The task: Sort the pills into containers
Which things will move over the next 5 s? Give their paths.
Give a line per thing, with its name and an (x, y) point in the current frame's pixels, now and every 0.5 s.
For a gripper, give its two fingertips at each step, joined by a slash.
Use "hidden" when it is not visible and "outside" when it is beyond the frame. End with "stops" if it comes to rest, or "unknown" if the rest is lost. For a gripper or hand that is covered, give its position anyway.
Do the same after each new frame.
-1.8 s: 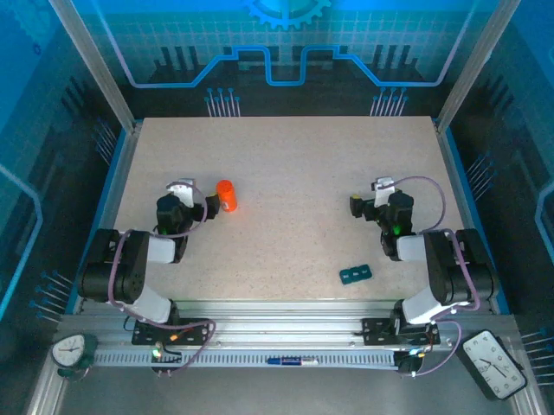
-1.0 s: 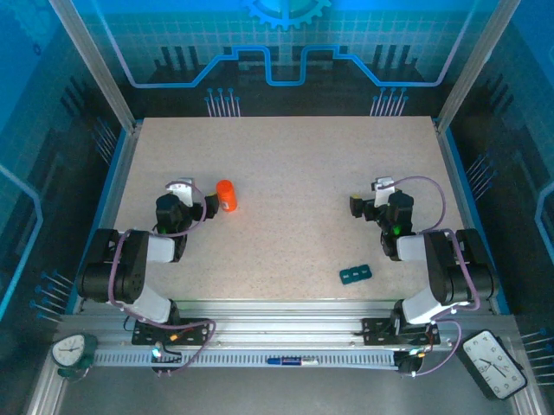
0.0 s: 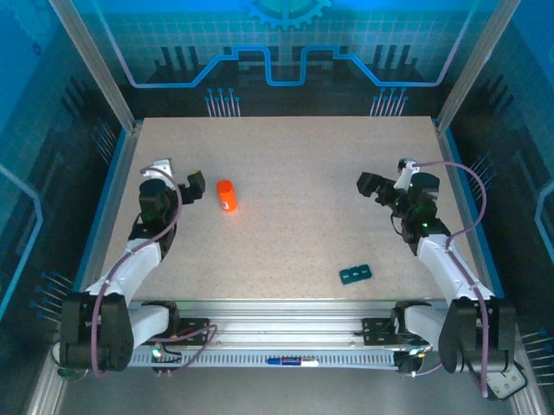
teal pill organizer: (356, 274) (356, 274) (356, 274) (356, 274) (355, 274) (353, 268) (349, 253) (348, 247) stops
robot's left gripper: (165, 178)/(195, 173) (178, 178)/(205, 169) (210, 177)/(238, 172) (222, 175)/(251, 174) (224, 175)/(253, 174) (225, 176)/(254, 175) (226, 176)/(255, 176) (226, 176)/(256, 176) (235, 182)/(264, 183) stops
robot's right gripper: (362, 175)/(386, 182) (341, 218)/(365, 225) (337, 256)/(362, 261) (335, 279)/(362, 283) (329, 278)/(355, 283) (323, 274)/(349, 279) (311, 250)/(339, 255) (312, 225)/(340, 226) (337, 235)/(361, 238) (337, 248)/(359, 251) (332, 256)/(352, 257)

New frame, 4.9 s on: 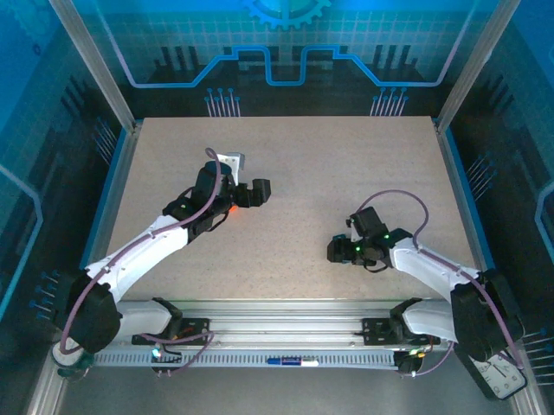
teal pill organizer: (348, 247) (347, 247) (347, 247) (346, 247) (346, 246) (341, 240) (322, 219) (313, 210) (309, 207) (305, 204) (303, 204)
robot's left gripper: (237, 182)/(266, 184) (238, 183)/(266, 184) (238, 183)/(267, 185) (239, 183)/(268, 184) (240, 183)/(268, 184) (242, 185)/(269, 181) (249, 187)/(275, 185) (265, 189)/(287, 187) (281, 187)/(298, 183) (287, 197)/(305, 193) (293, 203)/(310, 199)
robot's right gripper: (332, 254)/(353, 256) (333, 259)/(352, 258) (336, 258)/(354, 256) (337, 257)/(352, 256) (338, 256)/(351, 255) (335, 252)/(347, 252) (313, 226)/(323, 226) (306, 220)/(315, 219) (301, 216)/(309, 216) (297, 213)/(305, 213) (297, 212)/(304, 213)

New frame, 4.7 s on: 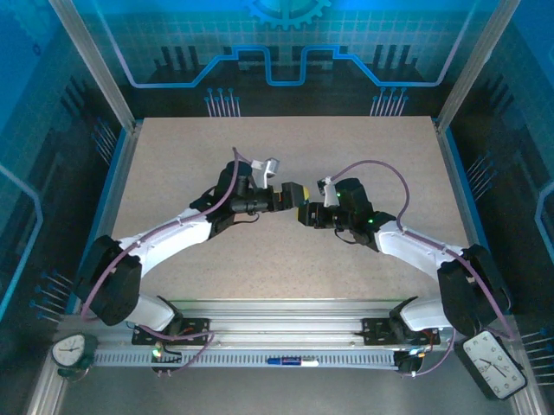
teal pill organizer: (304, 203) (303, 204) (303, 204) (302, 205) (301, 206) (301, 207) (301, 207) (300, 208) (299, 208) (298, 210) (296, 224)
robot's left gripper: (290, 199)/(307, 195) (294, 203)/(312, 200) (293, 200)/(311, 197) (295, 199)/(312, 196) (296, 201)/(314, 198) (291, 196)/(311, 192) (291, 196)/(311, 193) (292, 197)/(312, 193) (296, 200)/(316, 196) (297, 202)/(319, 198) (256, 190)/(279, 181)
robot's right gripper: (297, 213)/(305, 213) (296, 212)/(304, 212) (296, 212)/(304, 213) (296, 214)/(303, 215) (294, 216)/(302, 216) (296, 217)/(303, 218) (296, 216)/(303, 216) (294, 217)/(302, 218) (293, 219)/(301, 219) (292, 219)/(300, 219) (297, 234)/(305, 233)

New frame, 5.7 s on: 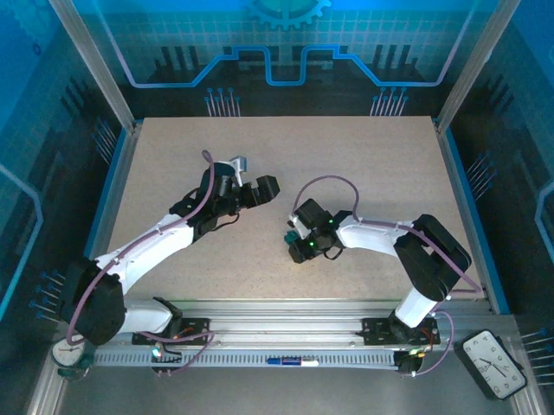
robot's left gripper: (253, 194)/(276, 186) (254, 193)/(277, 185) (254, 196)/(277, 190) (257, 211)/(283, 213) (256, 212)/(282, 215) (254, 216)/(281, 220) (257, 234)/(283, 244) (258, 240)/(283, 252) (261, 229)/(287, 240) (265, 214)/(291, 224) (265, 214)/(291, 223)
robot's right gripper: (296, 255)/(306, 250) (306, 255)/(324, 246) (322, 239)/(342, 234) (312, 235)/(331, 233) (305, 239)/(324, 236) stops

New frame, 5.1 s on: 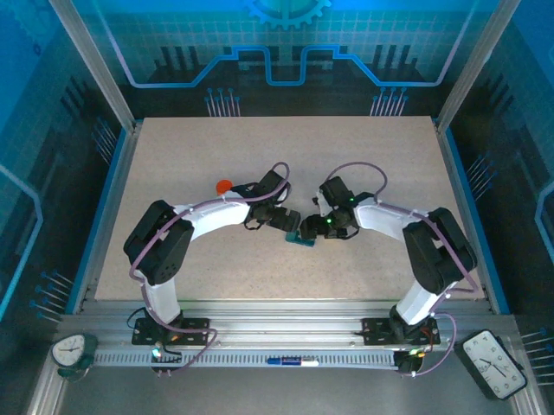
robot's left gripper: (266, 214)/(292, 223) (266, 216)/(292, 223) (268, 226)/(294, 231) (278, 233)/(303, 239) (285, 238)/(310, 245) (289, 238)/(314, 245) (262, 212)/(289, 216) (199, 192)/(224, 182) (177, 213)/(194, 191) stops
robot's right gripper: (305, 235)/(323, 235) (315, 221)/(334, 222) (319, 225)/(339, 225) (324, 231)/(343, 231) (324, 231)/(344, 232) (325, 231)/(344, 232) (318, 206)/(337, 207) (259, 183)/(279, 178) (214, 191)/(235, 178) (217, 199)/(237, 186) (214, 195)/(232, 183)

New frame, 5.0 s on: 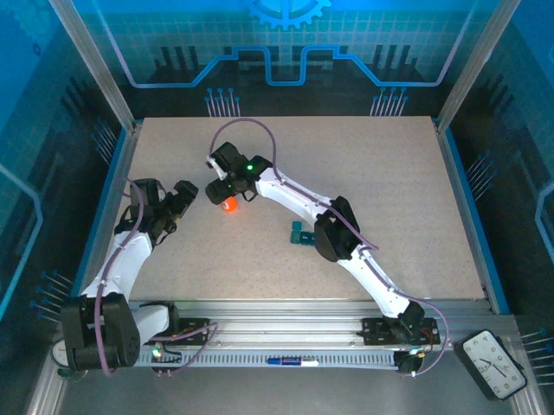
orange pill bottle: (227, 195) (247, 182) (268, 169) (306, 158) (327, 155) (322, 160) (312, 169) (308, 174) stops
robot's left gripper: (178, 214)/(193, 191) (180, 214)/(195, 191) (199, 209)/(215, 189) (245, 187)/(268, 185) (266, 179)/(288, 191) (288, 171)/(305, 193) (298, 174)/(311, 195) (302, 179)/(311, 194) (303, 179)/(311, 192) stops
robot's right gripper: (214, 195)/(232, 184) (218, 194)/(230, 187) (241, 175)/(254, 169) (314, 145)/(327, 146) (325, 144)/(337, 147) (322, 149)/(333, 152) (308, 158)/(319, 159) (302, 168)/(313, 168) (301, 170)/(311, 171) (305, 163)/(320, 166) (337, 156)/(352, 166)

